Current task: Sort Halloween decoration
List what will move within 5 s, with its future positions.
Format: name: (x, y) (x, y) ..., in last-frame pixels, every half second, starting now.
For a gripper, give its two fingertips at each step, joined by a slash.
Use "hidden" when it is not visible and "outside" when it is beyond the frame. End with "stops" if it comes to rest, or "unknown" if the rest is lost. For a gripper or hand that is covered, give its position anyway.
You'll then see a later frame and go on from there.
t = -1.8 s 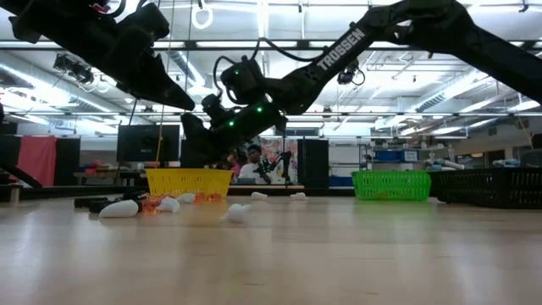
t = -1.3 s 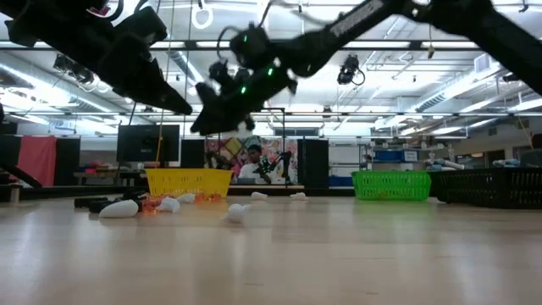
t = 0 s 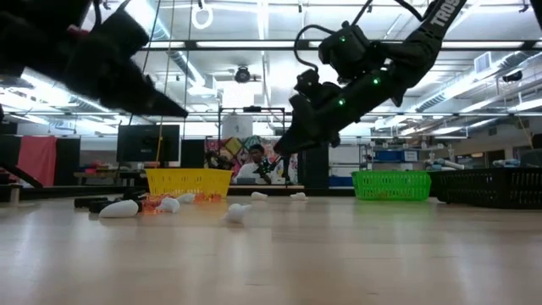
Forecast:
white ghost figurine: (237, 213) (237, 213) (237, 213) (237, 213) (237, 213) (237, 213) (237, 213) (237, 213) hidden (241, 211) (278, 204)
robot's left gripper: (184, 113)/(182, 112) (171, 134)/(169, 134) (166, 144)/(164, 145) (169, 144)/(166, 146) (170, 141)/(168, 142) (172, 142)/(171, 143) (175, 139)/(173, 139) (176, 134)/(175, 133) stops
robot's right gripper: (275, 151)/(282, 153) (272, 153)/(283, 156) (266, 173)/(280, 174) (275, 179)/(288, 178) (272, 176)/(284, 176) (259, 159)/(267, 162) (220, 143)/(224, 150) (195, 197)/(199, 196) (208, 232)/(208, 227) (215, 224)/(215, 220) (249, 195)/(248, 192)

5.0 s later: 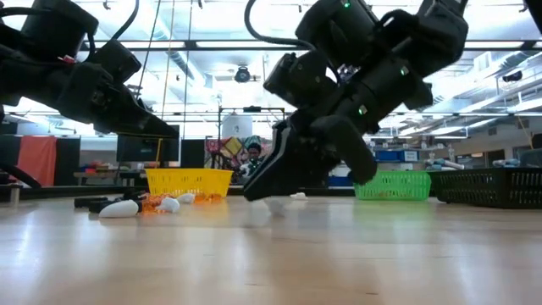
robot's left gripper: (175, 133)/(173, 132) (182, 124)/(180, 122) (182, 122)/(181, 120) (182, 122)/(180, 121) (182, 122)/(180, 121) (184, 121)/(185, 120) (183, 124)/(183, 124) (178, 130)/(178, 130) (177, 133)/(177, 133) (177, 133)/(177, 133) (167, 144)/(164, 144)
robot's right gripper: (249, 195)/(248, 192) (262, 178)/(259, 178) (268, 209)/(261, 206) (265, 224)/(261, 220) (262, 209)/(260, 207) (212, 151)/(214, 151) (207, 117)/(211, 118) (190, 122)/(194, 123) (182, 156)/(187, 157) (183, 162)/(192, 163) (193, 122)/(200, 124)

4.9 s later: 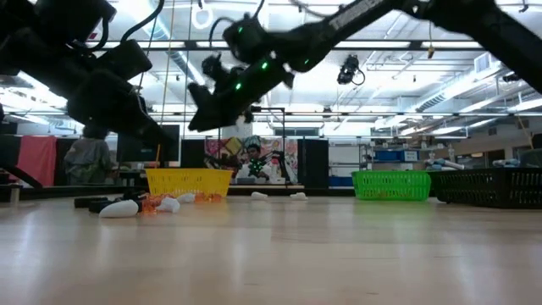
robot's left gripper: (170, 142)/(169, 142) (163, 137)/(157, 135) (161, 121)/(147, 113) (160, 109)/(148, 101) (147, 129)/(137, 122) (144, 134)/(135, 127) (118, 156)/(109, 155) (105, 167)/(96, 169) (104, 180)/(101, 182) (96, 198)/(94, 202) (90, 209)/(89, 211)
robot's right gripper: (189, 127)/(197, 129) (217, 114)/(223, 117) (242, 133)/(246, 138) (252, 140)/(256, 143) (253, 142)/(257, 145) (254, 144)/(258, 146) (256, 149)/(260, 151) stops

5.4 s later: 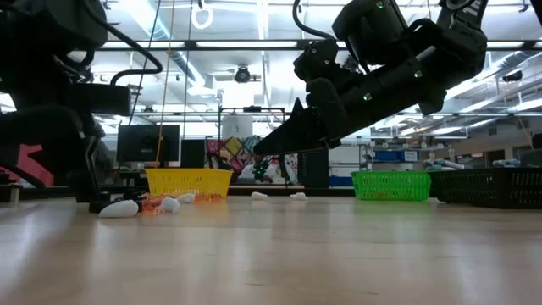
small black decoration: (93, 197) (150, 167) (203, 149) (236, 122) (256, 88) (263, 64) (263, 50) (263, 47) (263, 52) (266, 62) (271, 75)
robot's left gripper: (94, 199)/(94, 199) (142, 172)/(142, 172) (210, 149)/(210, 149) (242, 119)/(242, 119) (260, 80)/(261, 79) (264, 60)/(264, 59) (266, 44)/(266, 44) (267, 42)/(267, 42) (266, 51)/(266, 49) (265, 55)/(266, 51) (263, 69)/(264, 67)
robot's right gripper: (257, 151)/(260, 152) (256, 148)/(258, 148) (251, 128)/(254, 130) (267, 71)/(267, 79) (265, 41)/(265, 50) (265, 32)/(266, 42) (265, 29)/(266, 39) (265, 35)/(266, 41) (265, 47)/(266, 49) stops

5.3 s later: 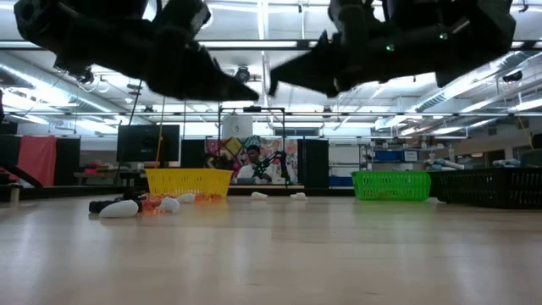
small black decoration: (274, 83) (401, 142) (484, 158) hidden hidden hidden hidden hidden hidden hidden hidden
robot's left gripper: (255, 97)/(256, 96) (237, 133)/(235, 135) (235, 136)/(233, 138) (227, 140)/(224, 142) (194, 146)/(187, 148) (163, 156)/(151, 159) (134, 150)/(116, 154) (140, 162)/(122, 166) (136, 162)/(112, 168) (144, 180)/(121, 188) (144, 192)/(120, 200)
robot's right gripper: (272, 75)/(273, 77) (399, 145)/(399, 145) (479, 159)/(481, 157) (485, 162)/(490, 159) (375, 125)/(379, 126) (284, 128)/(287, 133) (265, 155)/(268, 158) (263, 153)/(266, 156) (267, 158)/(269, 160) stops

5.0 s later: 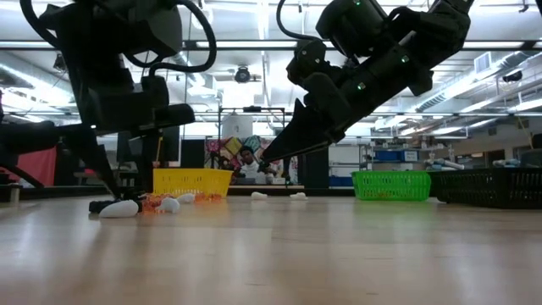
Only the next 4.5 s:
small black decoration: (134, 198) (134, 198) (135, 198) (159, 185) (187, 169) (217, 150) (246, 122) (264, 104) (266, 104) (278, 116)
robot's left gripper: (144, 192)/(120, 200) (148, 191)/(125, 199) (146, 193)/(128, 199) (136, 197)/(134, 197) (147, 180)/(147, 180) (217, 143)/(217, 143) (253, 109)/(253, 109) (261, 101)/(261, 101) (263, 102)/(263, 102) (259, 101)/(256, 109)
robot's right gripper: (266, 156)/(269, 158) (266, 155)/(268, 157) (266, 155)/(268, 157) (265, 154)/(267, 156) (263, 150)/(265, 152) (258, 139)/(263, 140) (265, 124)/(271, 121) (261, 116)/(267, 114) (263, 114)/(265, 113) (268, 123)/(270, 122)

